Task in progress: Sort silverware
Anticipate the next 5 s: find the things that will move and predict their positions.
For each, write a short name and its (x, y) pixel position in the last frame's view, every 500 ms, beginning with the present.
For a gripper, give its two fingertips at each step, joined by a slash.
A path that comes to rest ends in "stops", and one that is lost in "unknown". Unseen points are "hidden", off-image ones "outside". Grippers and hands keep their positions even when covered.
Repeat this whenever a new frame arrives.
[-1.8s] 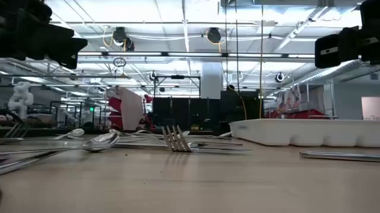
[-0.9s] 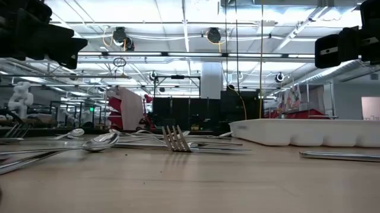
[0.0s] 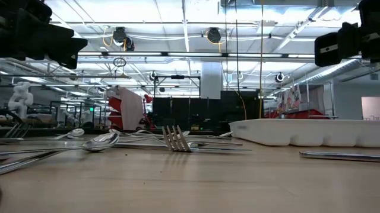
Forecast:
robot's left gripper: (87, 45)/(73, 37) (89, 39)/(76, 30) outside outside outside outside (152, 19)/(158, 15) (148, 94)/(153, 95) (149, 117)/(149, 119) (153, 118)/(150, 118) (151, 136)/(149, 137)
robot's right gripper: (368, 14)/(345, 23) (302, 10)/(296, 22) outside/(307, 5) outside/(315, 1) outside outside outside/(290, 8) (290, 12)/(290, 20) (289, 12)/(290, 20) (287, 15)/(288, 23) (286, 17)/(287, 24)

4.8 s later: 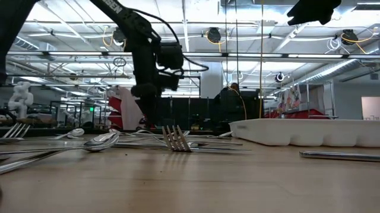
silver spoon: (146, 137) (146, 137) (147, 135) (160, 118) (194, 92) (231, 83) (253, 88) (262, 92) (268, 94) (270, 100) (268, 109)
robot's left gripper: (153, 126)/(152, 127) (146, 147)/(144, 148) (145, 147)/(145, 147) (157, 120)/(157, 120) (214, 72)/(215, 71) (230, 74)/(231, 73) (251, 81)/(252, 80) (256, 108)/(257, 108) (266, 91)/(266, 90) (270, 100)/(271, 99) (271, 110)/(271, 110)

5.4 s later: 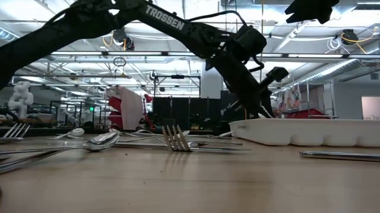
robot's left gripper: (274, 117)/(274, 117) (274, 116)/(278, 114) (282, 104)/(287, 98) (224, 30)/(229, 25) outside outside (86, 13)/(88, 9) (92, 13)/(93, 9) (104, 10)/(105, 7) stops
robot's right gripper: (284, 14)/(285, 22) (284, 14)/(285, 22) (285, 12)/(285, 21) outside/(271, 8) (223, 17)/(228, 22) (206, 77)/(209, 77) (247, 84)/(245, 98) (363, 60)/(352, 83) outside outside outside

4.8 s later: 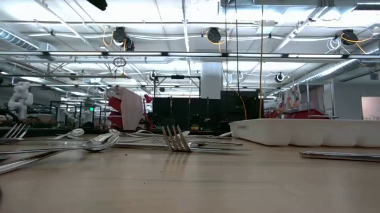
silver fork: hidden hidden hidden hidden hidden hidden hidden (364, 25) (332, 5) (300, 34) (301, 60)
robot's right gripper: outside outside outside outside outside outside outside outside (307, 9)/(307, 9) (276, 38)/(276, 38) (287, 58)/(287, 58)

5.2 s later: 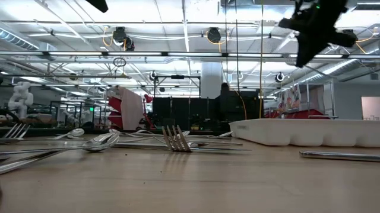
silver fork: (311, 69) (309, 93) (307, 116) hidden hidden hidden hidden hidden hidden hidden hidden
robot's right gripper: (298, 69)/(298, 69) (291, 103)/(291, 103) (298, 123)/(298, 123) (302, 128)/(305, 129) (294, 125)/(303, 127) (262, 72)/(268, 75) (209, 46)/(211, 50) (189, 90)/(188, 92) (186, 113)/(183, 114) (181, 134)/(179, 134) (186, 150)/(186, 149)

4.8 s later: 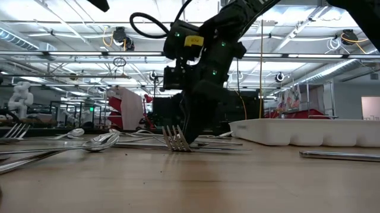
silver fork: (207, 142) (207, 142) (195, 128) (193, 98) (230, 75) (264, 46) (287, 46) (310, 47) (309, 74) (308, 101) (308, 117)
robot's right gripper: (185, 149)/(184, 148) (186, 150)/(186, 150) (169, 127)/(169, 127) (185, 98)/(185, 98) (219, 78)/(219, 78) (252, 49)/(252, 49) (281, 27)/(281, 27) (303, 49)/(303, 49) (298, 87)/(298, 87) (296, 112)/(296, 112) (300, 123)/(300, 123)

